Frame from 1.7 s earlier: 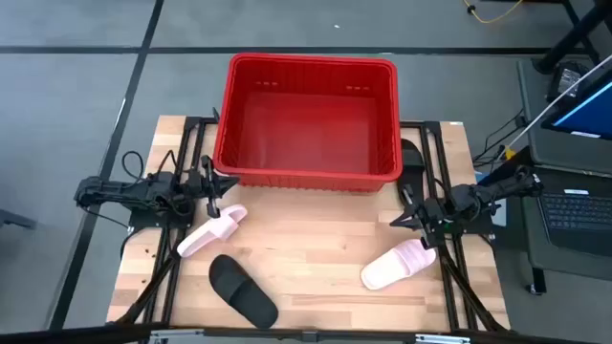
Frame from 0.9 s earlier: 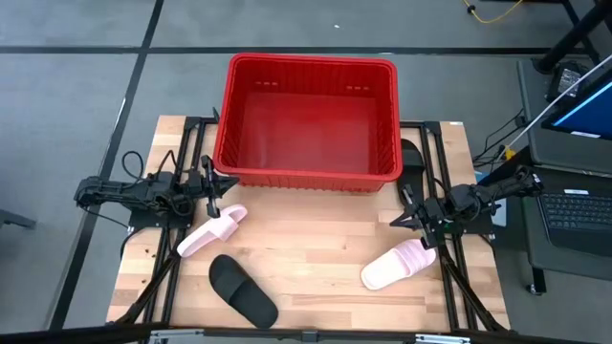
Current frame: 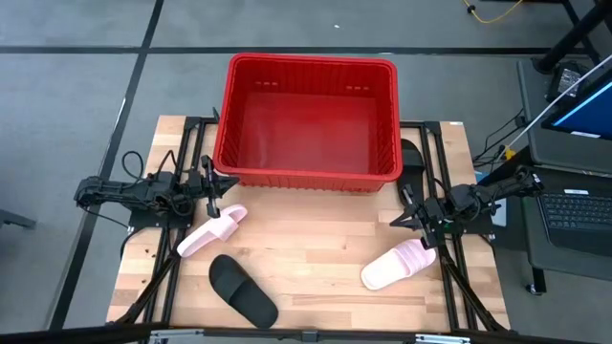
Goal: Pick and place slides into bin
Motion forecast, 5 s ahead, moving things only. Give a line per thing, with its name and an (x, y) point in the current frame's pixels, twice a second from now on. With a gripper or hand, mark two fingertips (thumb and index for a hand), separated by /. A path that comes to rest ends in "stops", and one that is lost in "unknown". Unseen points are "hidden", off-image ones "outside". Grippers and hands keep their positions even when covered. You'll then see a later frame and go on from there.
robot's left gripper: (240, 180)/(240, 180) (240, 180)/(240, 180) (240, 180)/(240, 180) (240, 180)/(240, 180) (240, 180)/(240, 180) (239, 179)/(239, 179) (235, 189)/(235, 189) (233, 194)/(233, 194) (230, 191)/(230, 191) (242, 190)/(242, 190) (245, 188)/(245, 188)
robot's right gripper: (390, 225)/(390, 225) (390, 225)/(390, 225) (390, 225)/(390, 225) (390, 225)/(390, 225) (390, 225)/(390, 225) (392, 221)/(392, 220) (393, 217)/(392, 217) (392, 213)/(392, 212) (396, 203)/(396, 202) (381, 204)/(380, 204) (377, 201)/(377, 201)

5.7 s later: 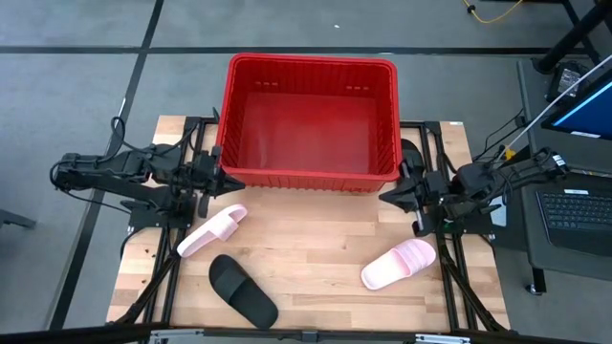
robot's left gripper: (245, 187)/(245, 187) (245, 187)/(245, 187) (246, 187)/(245, 187) (246, 187)/(246, 187) (246, 186)/(246, 187) (246, 186)/(246, 186) (244, 197)/(244, 197) (218, 207)/(218, 207) (208, 210)/(208, 211) (204, 208)/(206, 217) (195, 217)/(198, 228)
robot's right gripper: (380, 198)/(379, 197) (374, 201)/(374, 200) (371, 203)/(371, 202) (371, 203)/(371, 202) (371, 203)/(371, 202) (369, 203)/(369, 202) (358, 202)/(358, 201) (355, 205)/(355, 204) stops

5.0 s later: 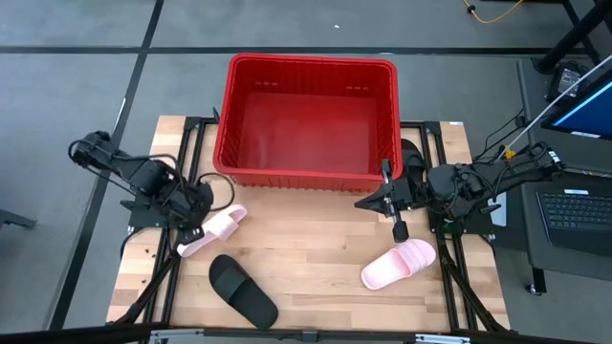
pink slide sandal: (212, 230) (212, 230) (212, 230) (212, 230) (212, 230) (212, 230) (215, 232) (221, 238) (228, 239) (242, 219) (252, 189)
robot's left gripper: (195, 217)/(198, 228) (187, 228)/(191, 239) (187, 242)/(192, 253) (189, 242)/(194, 252) (188, 235)/(194, 243) (188, 235)/(195, 243) (193, 246)/(196, 249) (197, 250)/(199, 253) (196, 261)/(198, 264) (224, 239)/(227, 242) (242, 211)/(245, 214)
robot's right gripper: (355, 206)/(355, 206) (355, 206)/(355, 206) (355, 206)/(355, 206) (355, 206)/(355, 206) (350, 210)/(350, 210) (349, 210)/(349, 209) (348, 208)/(348, 208) (347, 203)/(347, 203) (347, 201)/(347, 201) (347, 199)/(347, 198) (349, 178)/(350, 174)

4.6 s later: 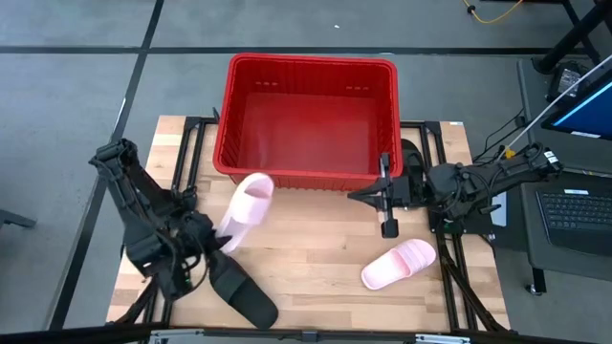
pink slide sandal: (245, 211) (254, 183) (267, 152) (279, 149) (291, 147) (303, 144) (302, 143) (301, 143) (303, 139) (311, 135) (319, 132)
robot's left gripper: (229, 233)/(232, 236) (246, 207)/(248, 209) (261, 180)/(265, 182) (285, 172)/(288, 174) (293, 174)/(296, 176) (296, 176)/(299, 178) (296, 175)/(299, 178) (293, 171)/(301, 181) (280, 167)/(287, 178) (276, 176)/(281, 189) (267, 174)/(272, 188)
robot's right gripper: (347, 196)/(347, 195) (349, 176)/(350, 171) (327, 173)/(331, 163) (305, 175)/(308, 165) (309, 159)/(313, 150) (310, 150)/(314, 142) (312, 148)/(312, 147) (313, 146)/(314, 145) (316, 142)/(316, 142) (318, 136)/(318, 136) (326, 123)/(326, 123)

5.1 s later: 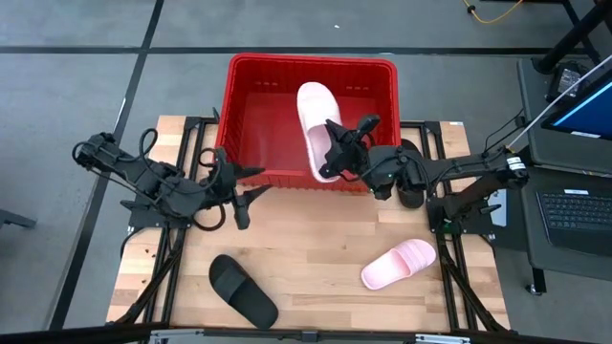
pink slide sandal: (320, 131) (333, 117) (346, 104) (350, 104) (352, 106) (356, 118) (361, 123) (363, 127) stops
human hand: outside outside outside outside outside outside (405, 332)/(416, 328) (404, 326)/(416, 322) (404, 323)/(415, 319) (405, 321)/(417, 317) (402, 318)/(414, 314)
robot's left gripper: (266, 170)/(271, 184) (267, 147)/(274, 159) (265, 133)/(274, 144) (280, 121)/(286, 134) (279, 114)/(285, 125) (277, 116)/(282, 127) stops
robot's right gripper: (326, 122)/(326, 122) (342, 97)/(343, 97) (351, 91)/(351, 91) (356, 87)/(356, 87) (358, 94)/(358, 93) (361, 104)/(362, 104) (362, 111)/(362, 111) (364, 116)/(364, 116) (364, 115)/(364, 115) (365, 115)/(365, 115) (362, 119)/(362, 118)

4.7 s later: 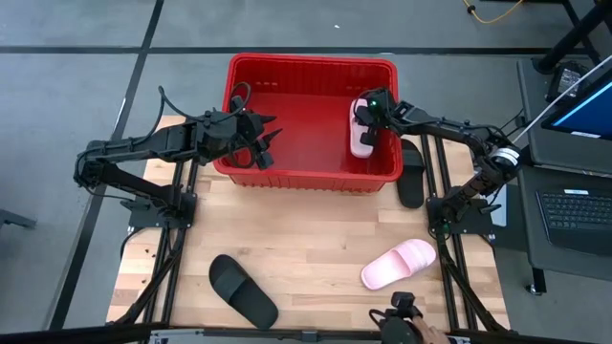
robot's left gripper: (276, 118)/(282, 129) (276, 118)/(281, 128) (276, 118)/(281, 128) (276, 118)/(281, 128) (276, 118)/(282, 128) (277, 119)/(282, 129) (277, 119)/(282, 129) (277, 119)/(282, 129) (274, 122)/(278, 132) (258, 127)/(261, 138) (257, 131)/(259, 142)
robot's right gripper: (365, 115)/(365, 115) (361, 118)/(361, 118) (362, 121)/(363, 119) (363, 123)/(363, 120) (363, 125)/(364, 123) (362, 129)/(363, 122) (358, 127)/(359, 118) (355, 123)/(357, 112) (366, 107)/(367, 106) (376, 134)/(376, 134) (368, 197)/(368, 197)

